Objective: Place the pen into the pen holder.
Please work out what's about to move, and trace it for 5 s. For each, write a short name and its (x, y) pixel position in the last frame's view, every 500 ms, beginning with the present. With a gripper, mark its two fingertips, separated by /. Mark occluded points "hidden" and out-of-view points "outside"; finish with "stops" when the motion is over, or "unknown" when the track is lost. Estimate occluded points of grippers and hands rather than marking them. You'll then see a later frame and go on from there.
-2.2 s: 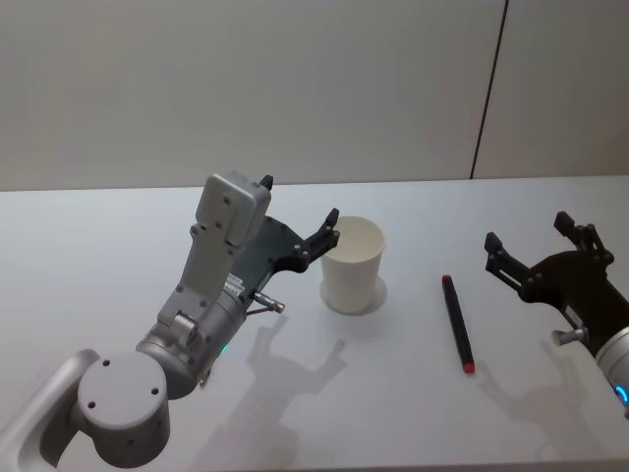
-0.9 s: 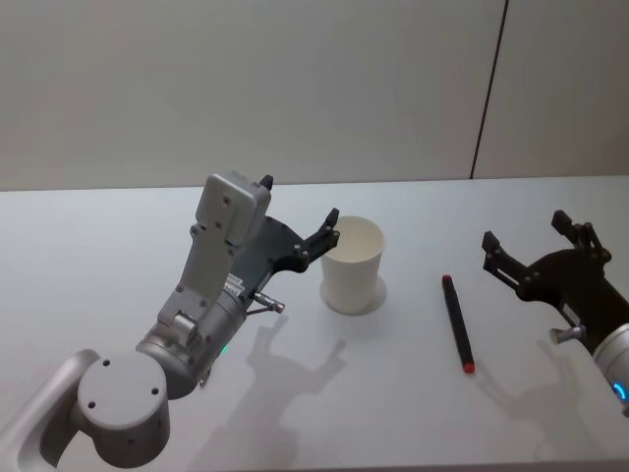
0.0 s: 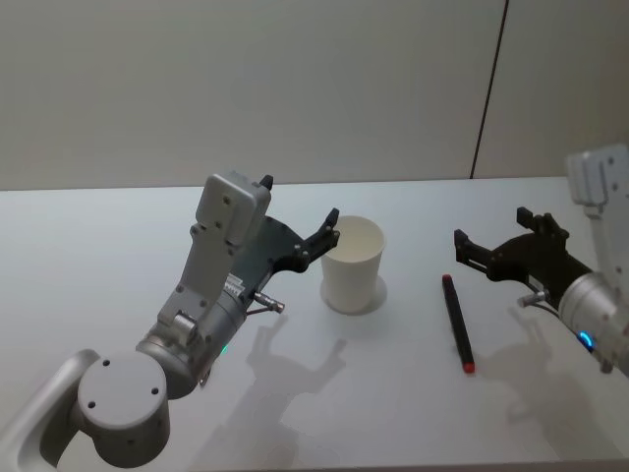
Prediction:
black marker with red ends: (458, 324) (458, 324) (458, 324) (458, 324) (458, 324) (458, 324) (458, 324) (458, 324) (458, 324) (462, 319) (465, 307)
robot's right gripper: (457, 237)/(517, 215) (454, 251)/(510, 234) (443, 267)/(498, 252) (439, 280)/(493, 267) (436, 285)/(489, 273) (426, 281)/(479, 267) (426, 285)/(477, 270) (427, 288)/(475, 275) (436, 290)/(462, 283) (445, 293)/(455, 290) (441, 276)/(451, 273)

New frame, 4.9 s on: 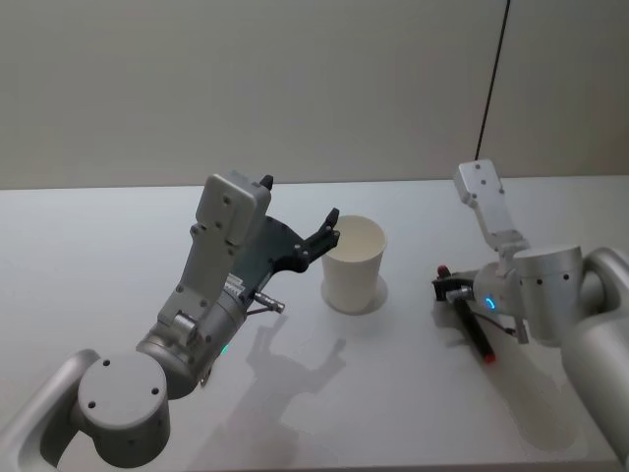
black marker with red ends: (466, 314) (458, 280) (447, 241) (430, 202) (401, 167) (374, 154) (356, 158) (348, 164) (347, 170) (346, 177) (347, 183)
robot's right gripper: (442, 282)/(452, 280) (433, 248)/(443, 244) (421, 207)/(431, 203) (403, 167)/(413, 161) (374, 129)/(384, 122) (348, 118)/(358, 112) (331, 123)/(340, 117) (326, 128)/(334, 122) (325, 135)/(334, 128) (325, 143)/(334, 136) (326, 149)/(335, 143)

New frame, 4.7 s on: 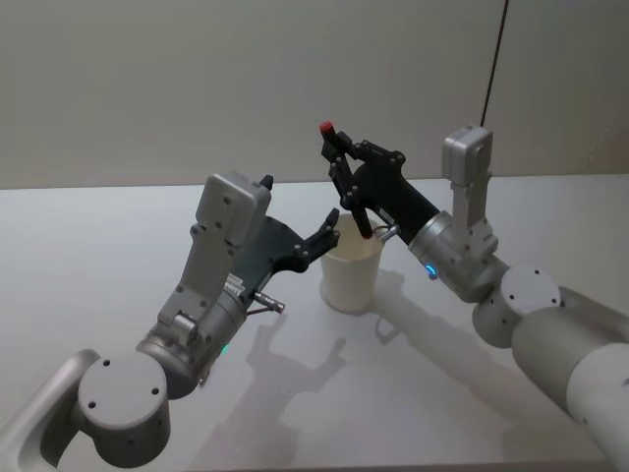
black marker with red ends: (347, 180) (347, 185) (343, 229) (340, 254) (339, 252) stops
robot's right gripper: (326, 146)/(335, 139) (326, 150)/(336, 144) (321, 157)/(339, 145) (317, 166)/(357, 139) (331, 159)/(379, 130) (366, 146)/(413, 120) (407, 149)/(457, 123) (447, 166)/(500, 139) (479, 202)/(534, 173) (502, 225)/(558, 196) (510, 234)/(566, 204)

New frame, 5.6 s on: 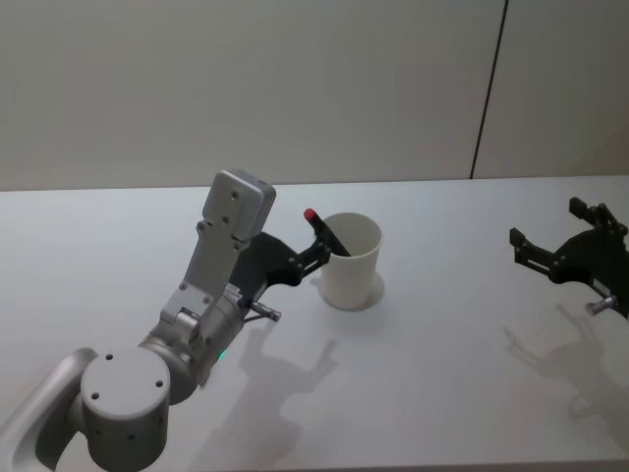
robot's left gripper: (259, 204)/(321, 233) (239, 245)/(300, 269) (215, 296)/(276, 314) (192, 326)/(252, 341) (180, 328)/(239, 342) (182, 327)/(239, 338) (185, 329)/(240, 340) (187, 336)/(237, 346) (201, 345)/(224, 350) (207, 351)/(214, 352) (205, 350)/(212, 351)

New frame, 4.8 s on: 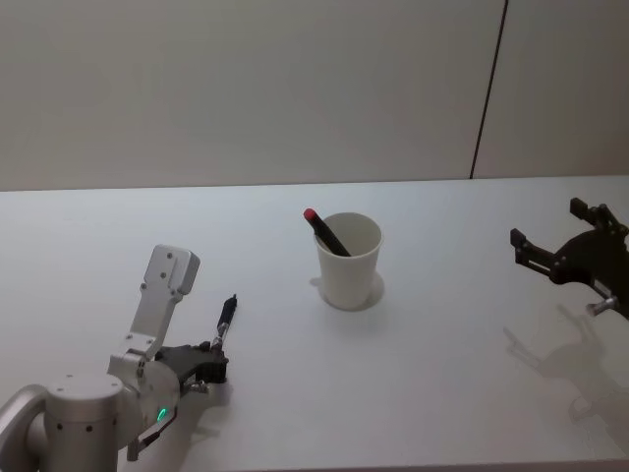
clear pen with black grip: (218, 340) (214, 327) (216, 295) (232, 267) (270, 243) (308, 220) (345, 205) (381, 205) (414, 207) (437, 221) (446, 226)
robot's left gripper: (206, 352)/(213, 353) (202, 337)/(209, 338) (197, 309)/(204, 311) (211, 279)/(218, 282) (243, 249)/(250, 253) (281, 231)/(287, 237) (317, 223)/(323, 229) (352, 220)/(358, 227) (381, 224)/(386, 231) (404, 238)/(409, 246) (412, 246)/(417, 253)

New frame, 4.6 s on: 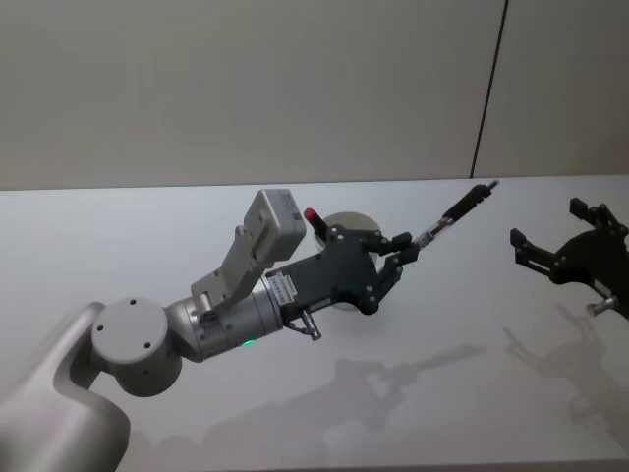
clear pen with black grip: (442, 223) (447, 226) (451, 230) stops
robot's right gripper: (513, 237)/(570, 207) (512, 237)/(569, 206) (511, 239)/(564, 209) (516, 247)/(562, 219) (521, 245)/(560, 221) (517, 260)/(551, 234) (514, 260)/(548, 236) (493, 248)/(530, 229) (466, 239)/(507, 227) (446, 236)/(486, 232) (440, 221)/(480, 225)

